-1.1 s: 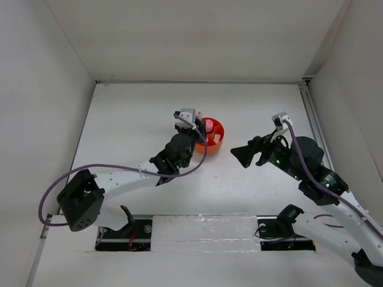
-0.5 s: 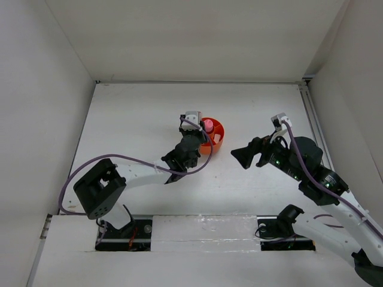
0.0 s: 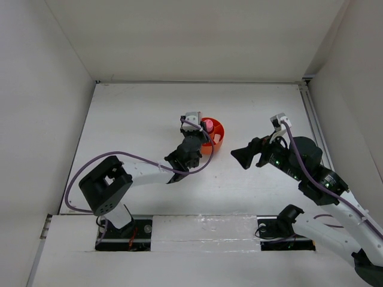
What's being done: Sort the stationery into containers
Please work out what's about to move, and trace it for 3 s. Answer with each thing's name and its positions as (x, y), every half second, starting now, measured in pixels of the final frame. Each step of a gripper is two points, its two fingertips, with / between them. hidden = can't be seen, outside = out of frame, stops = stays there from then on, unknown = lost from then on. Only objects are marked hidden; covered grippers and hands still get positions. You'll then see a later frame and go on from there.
robot's left gripper: (198, 122)/(204, 122) (198, 126)/(203, 125) (194, 126)/(210, 126) (173, 119)/(196, 113) (126, 141)/(148, 128) (100, 160)/(117, 147) (105, 157)/(124, 143)
robot's right gripper: (232, 151)/(248, 143) (230, 152)/(247, 144) (230, 152)/(246, 144) (233, 150)/(250, 143) (271, 143)/(290, 140) (286, 156)/(305, 153) (288, 154)/(308, 152)

